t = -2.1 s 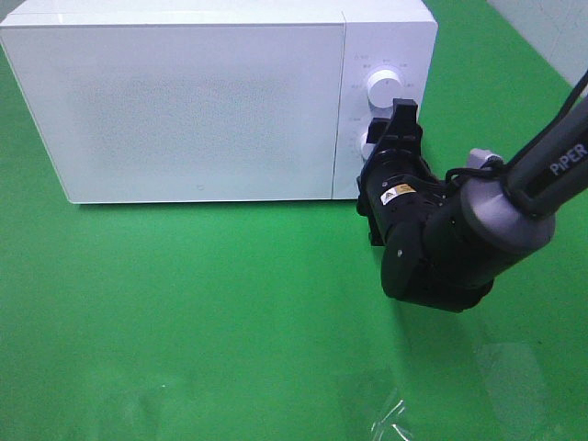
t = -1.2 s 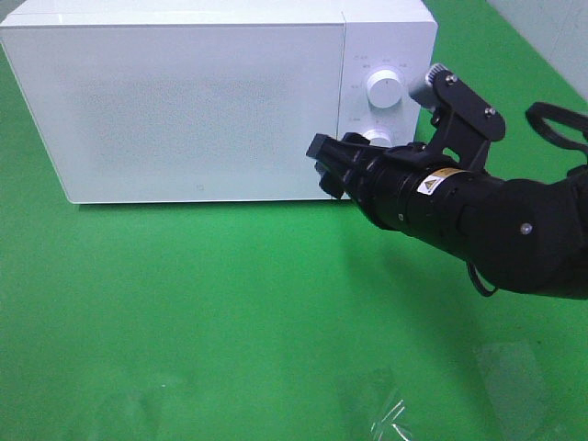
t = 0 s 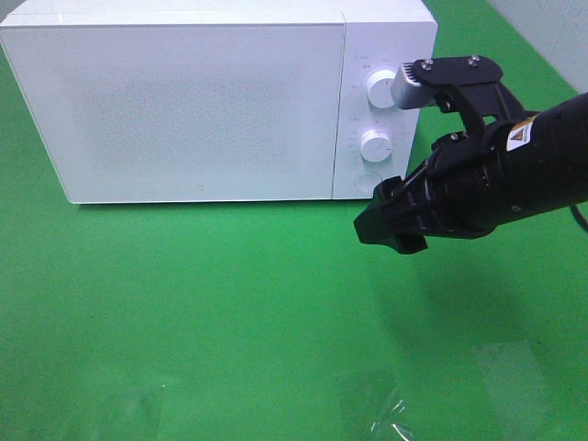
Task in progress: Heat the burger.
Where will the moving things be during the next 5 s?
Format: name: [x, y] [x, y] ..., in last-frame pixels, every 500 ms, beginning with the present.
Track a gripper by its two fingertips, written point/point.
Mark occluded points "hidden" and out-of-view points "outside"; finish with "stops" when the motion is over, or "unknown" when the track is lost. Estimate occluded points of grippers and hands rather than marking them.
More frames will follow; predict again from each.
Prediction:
black robot gripper: [360, 230]/[384, 192] [436, 227]/[465, 191] [524, 230]/[555, 213] outside outside outside outside outside outside [553, 154]/[549, 108] [509, 172]/[509, 128]

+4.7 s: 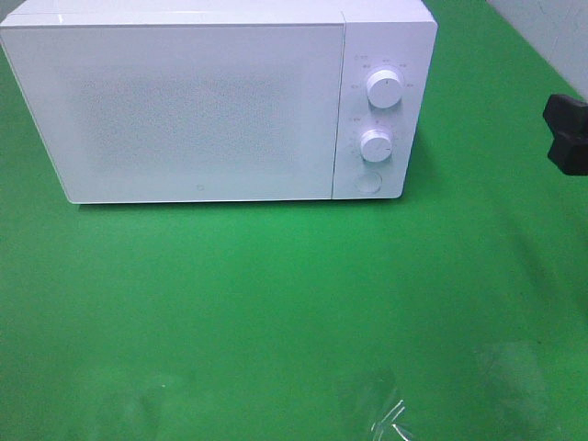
white microwave door: [187, 116] [187, 116] [187, 116] [187, 116] [187, 116] [187, 116] [187, 116] [187, 116] [187, 116] [187, 116] [177, 127]
black robot gripper: [553, 154]/[549, 108] [479, 184]/[482, 142] [405, 214]/[415, 175] [389, 214]/[397, 191] [410, 195]/[411, 196] [409, 187]/[406, 196] [391, 185]/[389, 194] [377, 183]/[375, 191] [372, 181]/[371, 188] stops

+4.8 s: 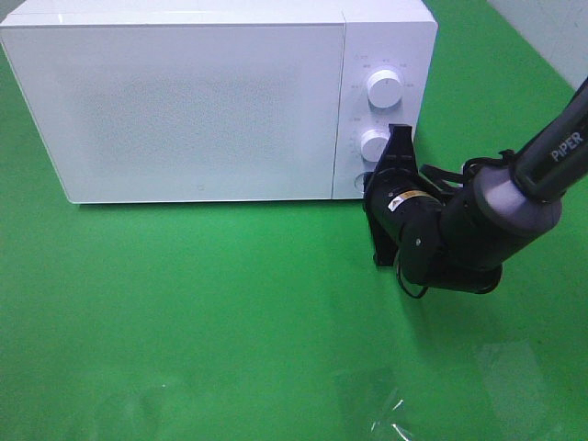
white microwave door: [187, 116] [161, 145] [135, 174] [113, 197] [107, 201] [100, 205] stops
black robot gripper: [369, 178]/[368, 186] [368, 178]/[367, 186] [367, 178]/[366, 186] [367, 179]/[366, 187] [370, 185]/[368, 192] [373, 190]/[371, 197] [345, 190]/[342, 199] [373, 231]/[370, 238] [400, 210]/[391, 261] [391, 188]/[390, 262] [365, 161]/[374, 246]

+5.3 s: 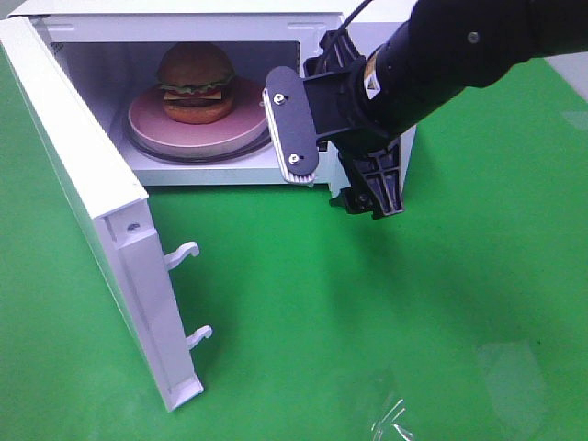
pink plate: [200, 117] [200, 117] [200, 117] [200, 117] [200, 117] [203, 116] [213, 116] [215, 121] [210, 129] [210, 141] [216, 154]
burger: [196, 84] [196, 84] [196, 84] [196, 84] [196, 84] [199, 84] [209, 84] [209, 88] [201, 94] [197, 106] [201, 119]
black robot gripper: [322, 115]/[335, 201] [279, 108]/[297, 186] [253, 106]/[269, 179] [236, 107]/[247, 173] [225, 109]/[233, 166] [220, 127]/[224, 154] [224, 134]/[226, 149] [228, 136]/[230, 150] [232, 139]/[233, 152] [240, 146]/[241, 159] [253, 157]/[255, 169]

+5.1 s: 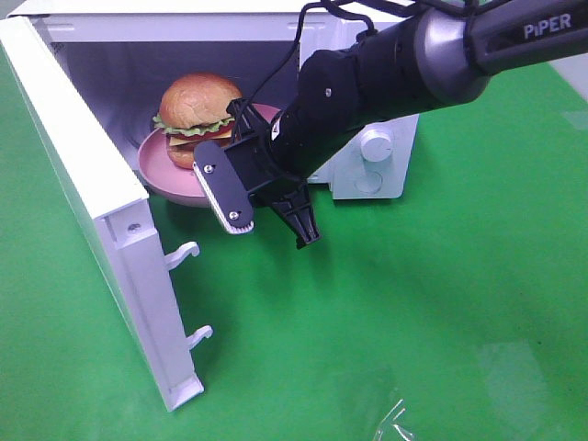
pink plate: [217, 155] [229, 173] [263, 179] [304, 185] [345, 191] [406, 202] [511, 207] [586, 204] [586, 211] hidden hidden
burger: [201, 121] [210, 137] [241, 141] [284, 141] [327, 142] [389, 146] [496, 151] [574, 149] hidden hidden hidden
black robot gripper: [254, 158]/[256, 171] [275, 174]/[277, 186] [317, 182]/[319, 196] [365, 190]/[367, 205] [414, 199]/[414, 214] [486, 211]/[486, 227] [551, 220]/[551, 237] outside outside outside [569, 332]/[559, 347]

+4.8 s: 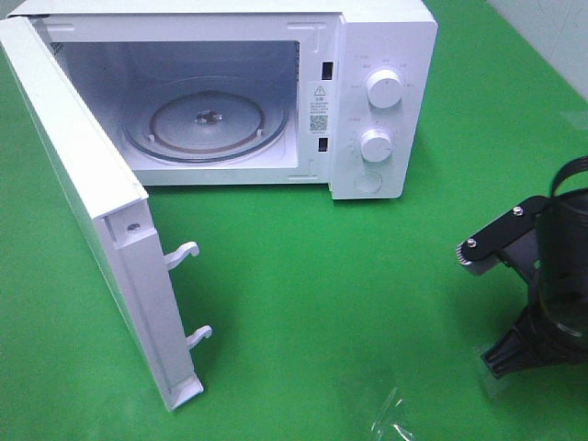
black robot gripper: [574, 335]/[565, 352] [561, 326]/[551, 340] [545, 288]/[519, 307] [563, 249]/[528, 291] outside outside outside outside outside outside outside

